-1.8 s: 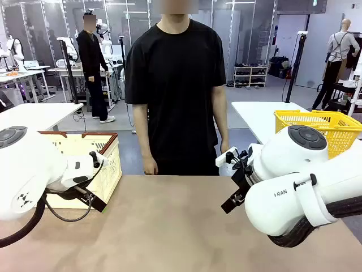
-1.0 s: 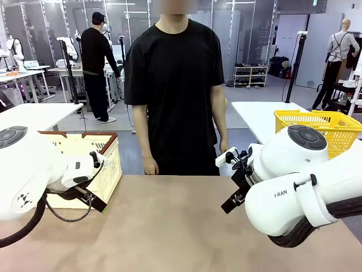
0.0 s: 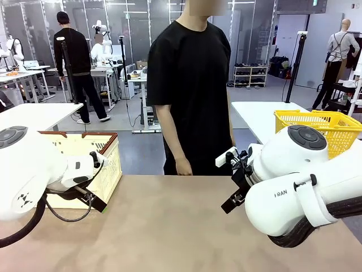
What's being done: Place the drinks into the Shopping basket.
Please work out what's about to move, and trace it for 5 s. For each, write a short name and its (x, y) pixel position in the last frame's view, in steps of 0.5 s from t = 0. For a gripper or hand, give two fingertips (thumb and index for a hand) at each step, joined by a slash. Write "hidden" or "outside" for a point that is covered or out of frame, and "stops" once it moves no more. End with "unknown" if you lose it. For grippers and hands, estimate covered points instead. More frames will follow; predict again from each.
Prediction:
green drink can: hidden hidden hidden hidden hidden hidden hidden hidden (280, 92) (219, 138) (191, 191)
hand on the left: (192, 174)/(188, 180) (189, 172)/(186, 177) (189, 172)/(186, 177) (189, 172)/(186, 177) (222, 152)/(222, 158) (264, 128)/(267, 134) (299, 114)/(304, 122) (294, 100)/(302, 110) (277, 87)/(287, 99) (220, 131)/(217, 146) (196, 184)/(189, 198)
hand on the right: (231, 147)/(233, 155) (239, 142)/(243, 150) (238, 142)/(242, 150) (238, 142)/(242, 150) outside outside outside outside outside (246, 145)/(248, 153) (235, 148)/(237, 155)
robot's left gripper: (104, 209)/(86, 197) (116, 195)/(95, 184) (131, 186)/(107, 175) (131, 188)/(108, 176) (110, 188)/(87, 180) (95, 201)/(72, 196) stops
robot's right gripper: (245, 195)/(226, 209) (241, 184)/(218, 197) (235, 169)/(206, 180) (235, 170)/(207, 180) (248, 182)/(222, 192) (260, 199)/(235, 204) stops

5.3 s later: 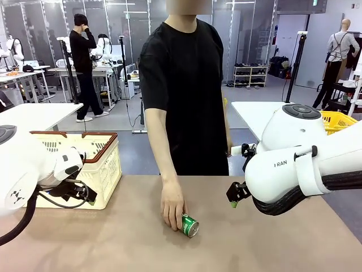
green drink can: hidden hidden hidden hidden hidden hidden hidden (280, 88) (275, 92) (266, 99) (257, 106)
hand on the left: (186, 214)/(180, 228) (199, 175)/(201, 188) (200, 169)/(197, 173) (198, 170)/(195, 175) (195, 171)/(192, 176) (191, 171)/(187, 177) (186, 171)/(182, 178) (183, 170)/(179, 178) (197, 158)/(195, 165) (223, 138)/(221, 144) (248, 117)/(247, 124)
hand on the right: (228, 151)/(229, 157) (230, 147)/(231, 154) (238, 144)/(240, 151) (257, 129)/(263, 134) (277, 114)/(285, 116) (285, 109)/(295, 110) (287, 107)/(298, 106) (285, 89)/(294, 94) (278, 82)/(286, 91) (269, 89)/(278, 98) (260, 96)/(270, 104)
robot's left gripper: (93, 202)/(70, 197) (93, 202)/(70, 197) (103, 207)/(82, 198) (132, 229)/(120, 208) (134, 229)/(123, 207) (136, 229)/(127, 205) (156, 216)/(161, 190) (163, 212)/(179, 192) (171, 210)/(188, 191) (171, 212)/(188, 193) (172, 224)/(189, 207)

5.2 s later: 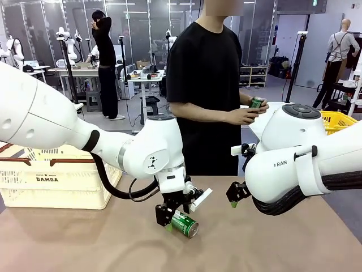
green drink can: (180, 221) (177, 223) (176, 224) (175, 225) (174, 223) (167, 212) (153, 176) (145, 155) (136, 150) (124, 144) (109, 140)
green drink can: (254, 108) (228, 139) (198, 157) (180, 167) hidden hidden (156, 172) (159, 172) (166, 172) (173, 171) (173, 171)
hand on the left: (258, 109)/(258, 116) (235, 138)/(230, 149) (201, 154)/(196, 165) (175, 165)/(170, 176) (162, 167)/(157, 177) (155, 166)/(150, 177) (154, 167)/(150, 177) (159, 167)/(154, 177) (165, 167)/(161, 177) (172, 166)/(168, 177) (172, 166)/(169, 177)
hand on the right: (256, 99)/(267, 106) (252, 128)/(256, 137) (242, 141)/(245, 150) (233, 151)/(234, 159) (225, 153)/(226, 159) (218, 154)/(220, 160) (217, 154)/(219, 161) (218, 153)/(220, 160) (225, 152)/(226, 159) (233, 152)/(234, 160) (234, 153)/(236, 161)
robot's left gripper: (172, 228)/(189, 211) (171, 230)/(187, 214) (171, 229)/(184, 216) (173, 229)/(181, 221) (174, 227)/(179, 222) (165, 217)/(173, 206) (156, 184)/(165, 173) (141, 159)/(150, 149) (141, 160)/(150, 150) (136, 158)/(144, 148) (95, 141)/(103, 132)

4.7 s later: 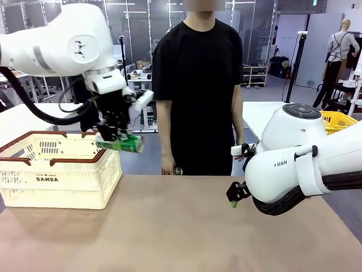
green drink can: (119, 142) (102, 139) (85, 137) (79, 137) (80, 149) (79, 160) (80, 171) (81, 182) (81, 188) (81, 188) (82, 182)
green drink can: (176, 171) (171, 171) (167, 171) (163, 172) (161, 173) (159, 175) hidden hidden hidden hidden (171, 172)
hand on the left: (175, 166)/(171, 177) (171, 166)/(167, 177) (166, 166)/(162, 177) (162, 166)/(158, 177) (159, 168)/(155, 178) (157, 169)/(154, 178) (155, 171)/(152, 179) (153, 172)/(150, 180) (154, 172)/(151, 180) (157, 172)/(153, 180) (168, 169)/(166, 177)
hand on the right: (236, 152)/(238, 160) (233, 154)/(234, 161) (230, 156)/(231, 163) (226, 155)/(227, 162) (221, 156)/(223, 163) (219, 157)/(221, 164) (217, 157)/(219, 163) (214, 156)/(217, 163) (215, 156)/(218, 163) (217, 155)/(219, 163) (217, 156)/(216, 161)
robot's left gripper: (120, 149)/(128, 140) (84, 140)/(91, 132) (78, 142)/(84, 135) (80, 142)/(85, 135) (80, 153)/(85, 146) (78, 165)/(85, 159) (80, 174)/(86, 167) (79, 180)/(85, 174) (81, 185)/(87, 179) (80, 185)/(88, 176) (80, 182)/(89, 171)

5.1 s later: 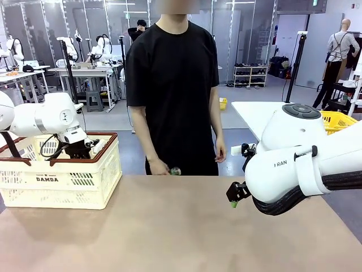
green drink can: (171, 172) (196, 159) (220, 147) (249, 163) (280, 199) (287, 206) stops
hand on the left: (170, 169)/(169, 176) (197, 158)/(195, 168) (224, 147)/(222, 160) (254, 164)/(252, 177) (287, 201)/(284, 211) (247, 188)/(245, 195) (202, 168)/(201, 171) (203, 164)/(202, 168) (203, 160)/(202, 165) (208, 145)/(209, 151) (213, 130)/(216, 137)
hand on the right: (217, 156)/(215, 161) (219, 148)/(222, 154) (221, 140)/(228, 146) outside outside outside (273, 99)/(280, 101) (295, 108)/(306, 108) (289, 117)/(299, 122) (266, 115)/(275, 122) (243, 113)/(251, 122)
robot's left gripper: (80, 181)/(88, 170) (80, 182)/(90, 171) (80, 180)/(89, 169) (73, 161)/(83, 150) (62, 155)/(76, 142) (37, 192)/(61, 175) (29, 209)/(55, 189) stops
robot's right gripper: (260, 201)/(234, 204) (260, 201)/(234, 204) (260, 201)/(234, 204) (260, 201)/(234, 204) (260, 200)/(234, 204) (260, 200)/(234, 204) (260, 200)/(234, 204) (261, 200)/(235, 204) (283, 175)/(257, 183) (303, 165)/(278, 172) (305, 170)/(280, 176)

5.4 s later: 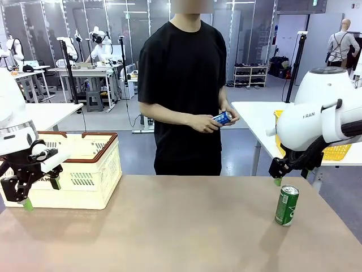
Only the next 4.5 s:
green drink can: (287, 206) (287, 206) (287, 206) (287, 206) (287, 206) (288, 207) (287, 205) (280, 197) (257, 186) (220, 190)
blue drink can: (220, 120) (189, 156) (169, 172) (165, 177) (167, 176) (169, 175) (171, 174) (173, 171) (177, 169) (184, 161)
hand on the left: (217, 117)/(221, 126) (188, 154)/(191, 162) (167, 169)/(169, 176) (161, 172)/(161, 180) (163, 172)/(163, 179) (165, 171)/(166, 178) (168, 170)/(169, 178) (171, 169)/(173, 176) (174, 165)/(177, 173) (182, 156)/(186, 166)
hand on the right: (225, 112)/(231, 121) (221, 150)/(225, 153) (209, 151)/(212, 157) (208, 150)/(210, 156) (209, 150)/(211, 156) (210, 149)/(212, 155) (211, 149)/(214, 154) (213, 150)/(215, 156) (215, 151)/(217, 158) outside
robot's right gripper: (303, 178)/(278, 184) (298, 188)/(275, 194) (296, 194)/(272, 199) (298, 195)/(275, 200) (297, 197)/(277, 201) (292, 202)/(282, 203) (291, 202)/(284, 203) (288, 191)/(273, 193) (264, 177)/(248, 182) (221, 183)/(207, 191)

